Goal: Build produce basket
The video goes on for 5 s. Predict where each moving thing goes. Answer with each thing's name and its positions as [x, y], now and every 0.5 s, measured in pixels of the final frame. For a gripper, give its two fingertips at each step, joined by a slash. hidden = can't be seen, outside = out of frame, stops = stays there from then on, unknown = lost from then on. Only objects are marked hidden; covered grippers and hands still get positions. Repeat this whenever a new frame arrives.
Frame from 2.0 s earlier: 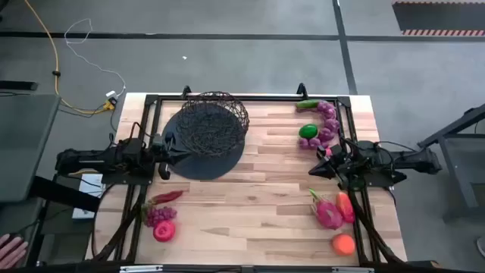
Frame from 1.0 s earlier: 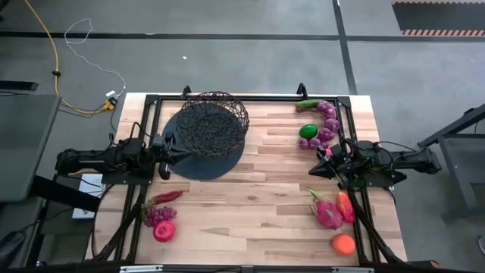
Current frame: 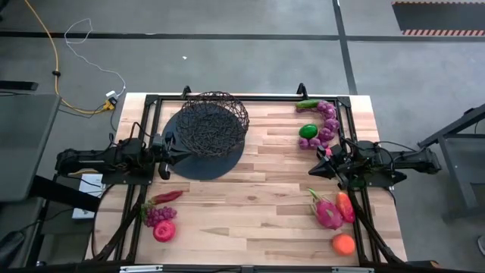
string of purple onions: [321, 125] [321, 125] [321, 125] [321, 125] [321, 125] [321, 125] [321, 125] [321, 126] [320, 119] [313, 96] [263, 100]
robot's right gripper: [308, 173]/[308, 173] [308, 173]/[308, 173] [333, 119]/[333, 119] [308, 112]/[313, 111] [323, 119]/[334, 122] [325, 120]/[336, 123] [325, 124]/[335, 126] [327, 124]/[336, 126] [330, 112]/[337, 113] [329, 88]/[337, 88] [268, 92]/[275, 91]

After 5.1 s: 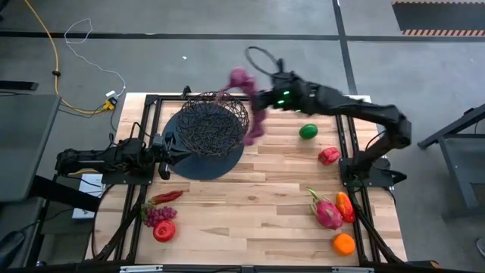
string of purple onions: [247, 104] [222, 108] [222, 118] [221, 121] [219, 124] stops
robot's left gripper: [191, 154]/[191, 154] [191, 154]/[191, 154] [191, 154]/[191, 154] [191, 154]/[191, 154] [191, 154]/[191, 154] [191, 154]/[191, 154] [188, 146]/[188, 146] [187, 131]/[187, 133] [204, 123]/[208, 131] [207, 126]/[214, 132] [218, 131]/[218, 131]
robot's right gripper: [250, 97]/[256, 95] [223, 98]/[230, 95] [229, 108]/[235, 105] [228, 113]/[235, 108] [226, 113]/[235, 103] [248, 115]/[255, 103] [267, 130]/[275, 122] [271, 130]/[277, 122] [302, 136]/[302, 136] [308, 135]/[308, 134] [305, 135]/[305, 135]

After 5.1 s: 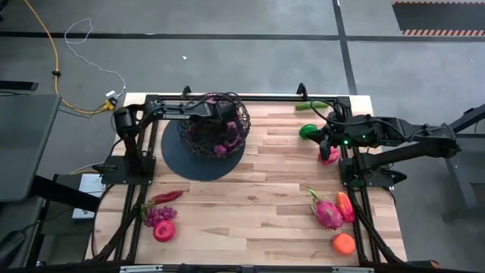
robot's left gripper: [221, 130]/[221, 130] [227, 121]/[227, 121] [220, 123]/[221, 123] [215, 116]/[215, 117] [200, 142]/[200, 142] [201, 143]/[201, 145] [200, 138]/[202, 150] [200, 137]/[202, 149] [190, 160]/[191, 177] [169, 182]/[173, 198] [167, 187]/[173, 201]
robot's right gripper: [305, 135]/[305, 135] [300, 134]/[300, 134] [297, 134]/[297, 134] [297, 133]/[297, 133] [294, 130]/[294, 129] [293, 123]/[297, 117] [294, 134]/[297, 125] [304, 131]/[304, 131] stops

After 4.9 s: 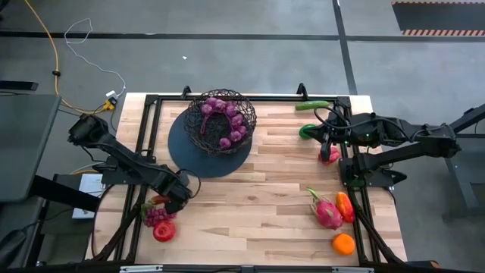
long red pepper: [166, 197] [166, 197] [166, 197] [166, 197] [166, 197] [166, 197] [166, 197] [167, 197] [175, 190] [203, 140] [211, 129]
robot's left gripper: [167, 186]/[173, 201] [168, 188]/[173, 203] [171, 191]/[174, 202] [178, 191]/[178, 196] [178, 182]/[179, 186] [171, 187]/[174, 199] [171, 188]/[174, 201] [173, 188]/[175, 196] [189, 187]/[189, 191] [220, 123]/[221, 127] [221, 120]/[223, 123]

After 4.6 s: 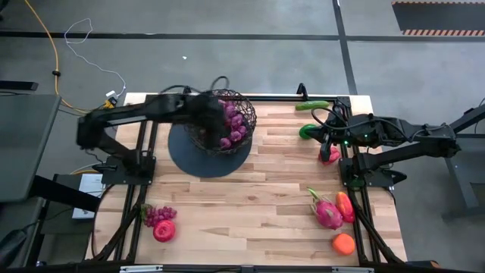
pink dragon fruit: [327, 212] [327, 212] [327, 212] [327, 212] [327, 212] [327, 212] [327, 212] [327, 212] [327, 212] [327, 211] [304, 190]
robot's left gripper: [223, 122]/[224, 126] [220, 119]/[222, 122] [214, 114]/[217, 117] [214, 112]/[222, 118] [223, 103]/[228, 113] [205, 122]/[206, 134] [205, 122]/[206, 134] [205, 121]/[206, 133] [204, 120]/[206, 131] stops
robot's right gripper: [304, 132]/[304, 132] [304, 132]/[304, 132] [304, 132]/[304, 132] [304, 132]/[304, 132] [303, 127]/[303, 127] [303, 125]/[303, 125] [306, 172]/[311, 165] [322, 203]/[335, 192] [317, 205]/[330, 197] [319, 201]/[324, 198] [318, 194]/[319, 193]

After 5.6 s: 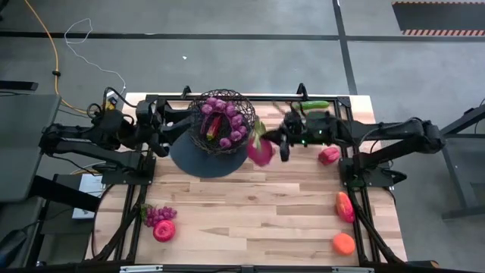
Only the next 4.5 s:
pink dragon fruit: [260, 147] [249, 139] [231, 124] [222, 117] stops
robot's left gripper: [191, 112]/[191, 123] [193, 116]/[190, 126] [193, 116]/[191, 126] [193, 116]/[191, 126] [193, 116]/[191, 126] [193, 116]/[191, 126] [193, 116]/[191, 127] [195, 117]/[196, 130] [201, 120]/[202, 133] [201, 120]/[202, 133]
robot's right gripper: [261, 135]/[261, 135] [260, 130]/[260, 130] [229, 110]/[229, 110] [221, 109]/[221, 109] [224, 115]/[225, 114] [223, 117]/[229, 112] [247, 128]/[252, 115] [275, 132]/[279, 124] [282, 128]/[284, 118] [310, 148]/[321, 144]

